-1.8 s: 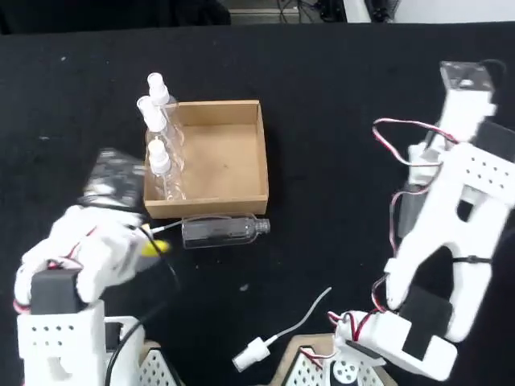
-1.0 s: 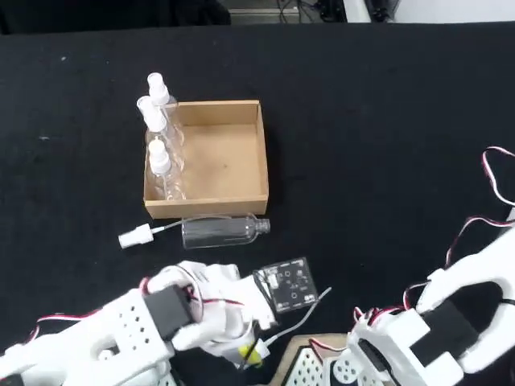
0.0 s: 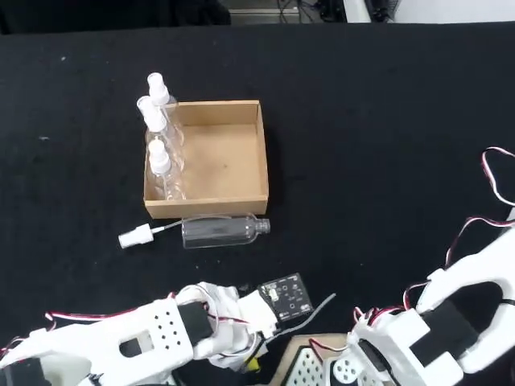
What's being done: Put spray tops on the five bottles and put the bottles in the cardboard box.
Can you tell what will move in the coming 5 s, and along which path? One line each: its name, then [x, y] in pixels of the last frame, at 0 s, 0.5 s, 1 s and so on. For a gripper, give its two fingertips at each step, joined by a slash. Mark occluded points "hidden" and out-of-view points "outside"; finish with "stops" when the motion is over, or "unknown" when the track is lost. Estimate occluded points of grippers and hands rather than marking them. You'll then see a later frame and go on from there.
white spray top: [267, 342] [243, 300] [182, 280] [119, 281] [63, 271] [44, 258] [44, 258] [40, 263] [39, 267] [36, 273] [27, 293]
clear plastic bottle: hidden hidden [445, 203] [394, 188] [338, 191] [320, 207] [310, 218] [308, 222] stops
left gripper: [249, 348]/[259, 368] [220, 301]/[227, 317] [158, 286]/[166, 301] [98, 287]/[109, 299] [44, 279]/[58, 289] [27, 271]/[43, 281] [28, 274]/[47, 287] [20, 276]/[38, 289] [16, 274]/[28, 285] [12, 280]/[22, 275] [4, 286]/[14, 266]
right gripper: outside outside [436, 181]/[469, 192] [381, 169]/[415, 173] [321, 177]/[355, 172] [303, 197]/[335, 190] [294, 208]/[323, 201] [292, 211]/[321, 205] stops

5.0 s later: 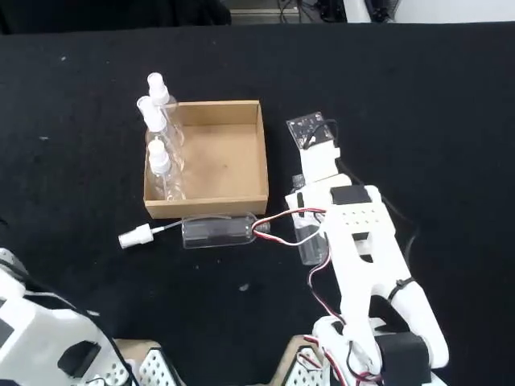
white spray top: [27, 293] [20, 265] [21, 260] [18, 255] [12, 234] [10, 195] [52, 109] [193, 44] [233, 42] [257, 45] [259, 45]
clear plastic bottle: [308, 222] [308, 222] [308, 222] [308, 222] [309, 213] [315, 163] [270, 151] [262, 163] [248, 174] stops
left gripper: [4, 286]/[14, 266] [4, 241]/[26, 226] [8, 234]/[32, 224] [6, 228]/[29, 225] [1, 206]/[22, 205] [0, 162]/[10, 157] [29, 59]/[56, 62] [176, 6]/[216, 10] [218, 0]/[257, 2] [248, 1]/[287, 10] [249, 7]/[289, 8]
right gripper: [292, 211]/[321, 205] [292, 211]/[321, 205] [292, 211]/[321, 205] [292, 211]/[321, 205] [291, 200]/[323, 195] [294, 150]/[335, 142] [243, 142]/[285, 117] [238, 152]/[280, 133] [224, 162]/[266, 139] stops

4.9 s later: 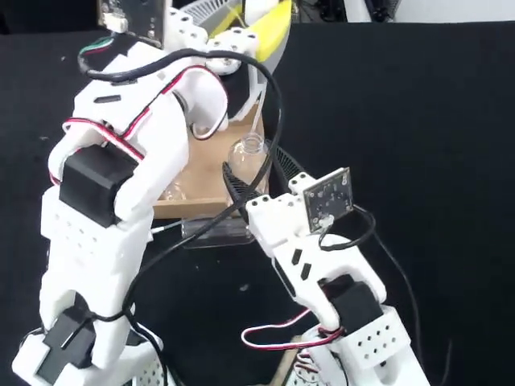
white spray top: [260, 40] [254, 64] [249, 88] [254, 122] [257, 135] [281, 129] [315, 106] [335, 84] [370, 75] [392, 67] [444, 84]
clear plastic bottle: [248, 174] [248, 174] [248, 175] [247, 175] [247, 175] [268, 170] [297, 150] [317, 130] [350, 117] [369, 108] [419, 120]
left gripper: [250, 0]/[291, 0] [245, 35]/[282, 40] [239, 71]/[274, 80] [211, 74]/[291, 90] [189, 89]/[284, 119] [129, 122]/[216, 157] [53, 163]/[126, 171] [54, 189]/[120, 169] [60, 196]/[119, 171] [58, 188]/[112, 166] [59, 189]/[111, 166]
right gripper: [224, 162]/[266, 139] [224, 164]/[266, 140] [224, 165]/[266, 140] [224, 164]/[266, 142] [224, 164]/[267, 142] [246, 155]/[292, 138] [276, 130]/[326, 120] [299, 109]/[344, 104] [336, 95]/[375, 97] [357, 84]/[394, 90] [408, 97]/[441, 110]

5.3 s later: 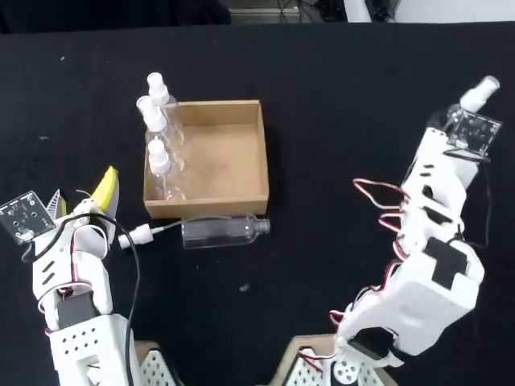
white spray top: [471, 102] [465, 112] [469, 117] [472, 122] [472, 126] [472, 126] [466, 124] [447, 114] [386, 93] [267, 89] [252, 98]
clear plastic bottle: [444, 135] [439, 143] [440, 146] [441, 149] [441, 151] [441, 151] [438, 150] [425, 147] [366, 137] [261, 133] [244, 131]
right gripper: [435, 113]/[465, 130] [429, 122]/[459, 138] [431, 125]/[462, 143] [434, 125]/[470, 148] [434, 124]/[482, 154] [438, 117]/[487, 144] [435, 117]/[477, 141] [420, 113]/[452, 128] [357, 93]/[393, 100] [241, 91]/[284, 84] [230, 98]/[267, 96]

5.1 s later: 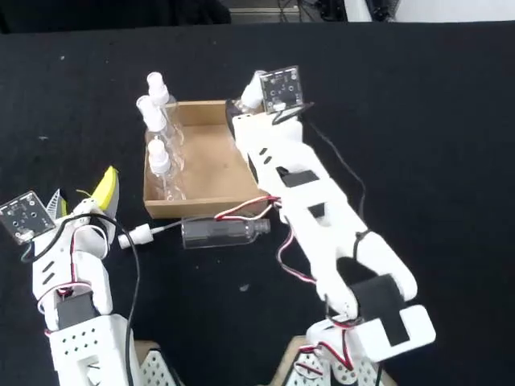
white spray top: [249, 100] [250, 105] [249, 109] [251, 110] [250, 109] [241, 111] stops
left gripper: [60, 189]/[111, 166] [60, 189]/[112, 166] [60, 189]/[112, 166] [60, 189]/[112, 166] [60, 189]/[112, 166] [60, 189]/[112, 166] [60, 189]/[112, 166] [60, 189]/[112, 166] [60, 189]/[112, 166] [60, 189]/[112, 166] [49, 194]/[100, 168]
right gripper: [228, 100]/[263, 99] [228, 99]/[263, 99] [231, 101]/[265, 101] [233, 102]/[269, 101] [230, 105]/[268, 102] [223, 111]/[261, 105] [224, 107]/[263, 101] [231, 117]/[271, 111] [243, 146]/[282, 136] [236, 198]/[271, 178] [223, 234]/[249, 203]

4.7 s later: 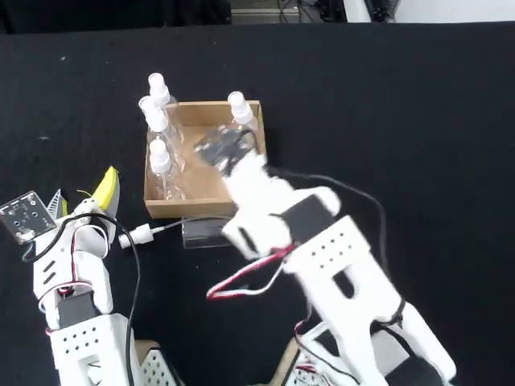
left gripper: [60, 189]/[112, 166] [42, 197]/[92, 170] [24, 206]/[73, 173] [14, 212]/[58, 174] stops
right gripper: [228, 221]/[261, 196] [219, 242]/[241, 208] [211, 259]/[222, 218] [208, 257]/[216, 216] [208, 255]/[216, 216] [206, 259]/[213, 221] [203, 257]/[210, 219] [208, 254]/[214, 216] [211, 254]/[216, 218] [213, 253]/[219, 220] [215, 248]/[221, 216]

